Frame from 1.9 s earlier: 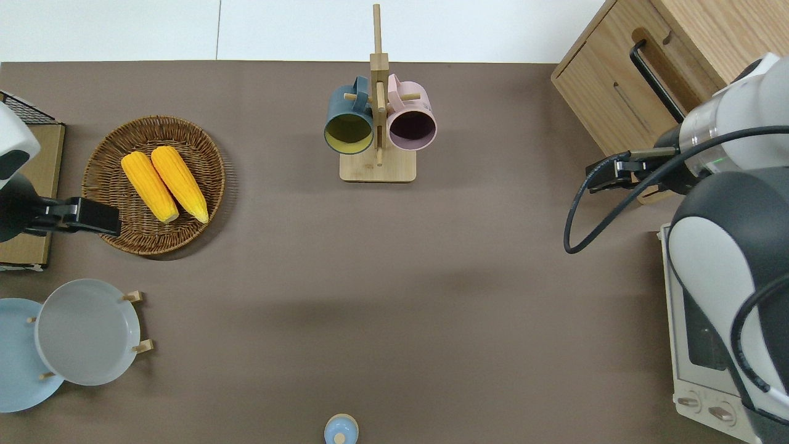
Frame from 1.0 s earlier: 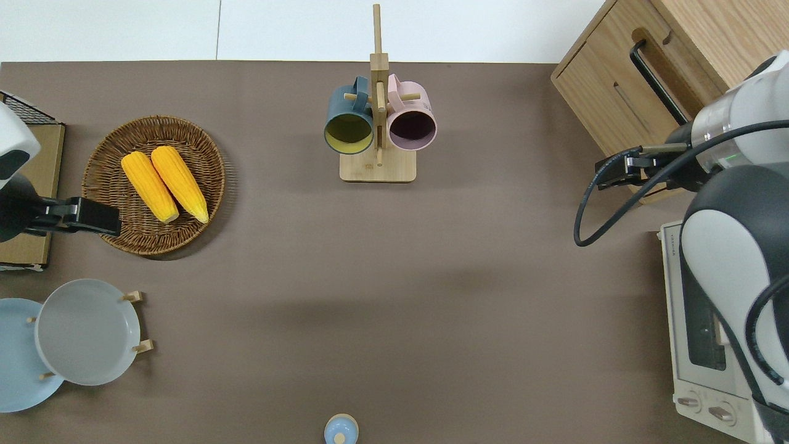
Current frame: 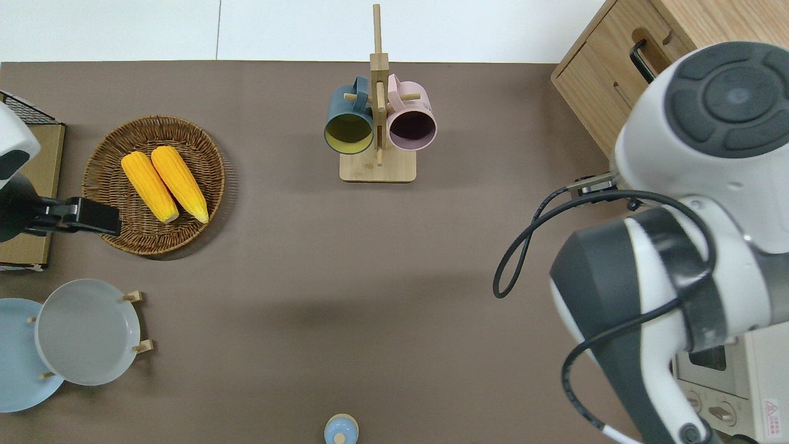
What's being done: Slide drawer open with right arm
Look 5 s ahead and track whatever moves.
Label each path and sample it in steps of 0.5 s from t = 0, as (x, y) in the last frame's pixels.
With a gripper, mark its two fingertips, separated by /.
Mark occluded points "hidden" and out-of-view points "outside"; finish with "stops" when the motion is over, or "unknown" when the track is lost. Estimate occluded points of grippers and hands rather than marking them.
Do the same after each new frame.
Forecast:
wooden drawer with black handle: (735, 54) (735, 54) (735, 54) (735, 54) (735, 54) (735, 54) (735, 54) (735, 54) (730, 57) (697, 77) (665, 96)
robot's right gripper: (671, 176)/(599, 194) (670, 147)/(603, 177) (647, 110)/(601, 146) (643, 86)/(609, 120) (666, 70)/(631, 101) (679, 62)/(644, 93) (680, 62)/(660, 81) (672, 68)/(665, 74) (669, 69)/(661, 75) (631, 92)/(625, 97) (595, 114)/(590, 119)

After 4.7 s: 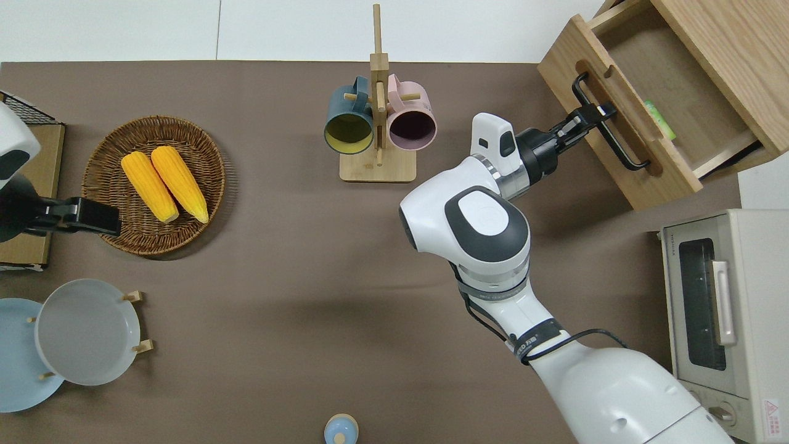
wooden drawer with black handle: (683, 85) (656, 102) (631, 117) (622, 122) stops
robot's right gripper: (614, 103)/(608, 109) (586, 120)/(581, 125) (552, 139)/(548, 144) (540, 147)/(536, 152) (540, 147)/(536, 152) (534, 142)/(521, 160) (521, 145)/(505, 168) (501, 161)/(483, 183) (495, 191)/(456, 213) (536, 202)/(476, 217) (579, 199)/(514, 207)

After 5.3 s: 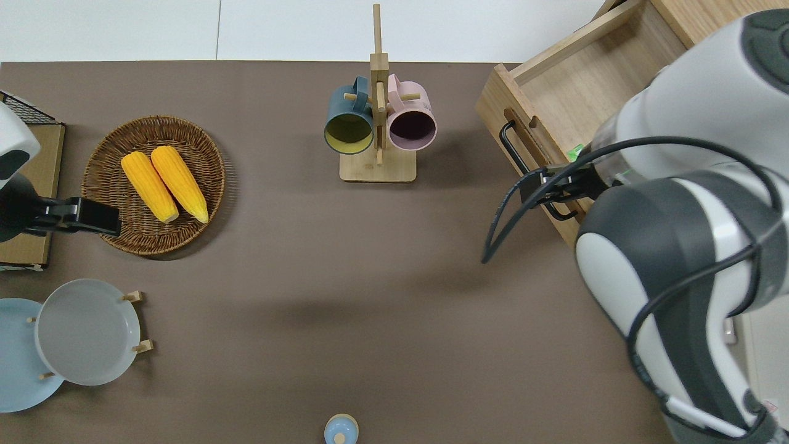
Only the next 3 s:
robot's right gripper: (598, 195)/(536, 201) (620, 187)/(560, 197) (636, 183)/(575, 197) (655, 179)/(594, 190) (682, 177)/(621, 185) (682, 179)/(621, 187) (671, 185)/(609, 197)

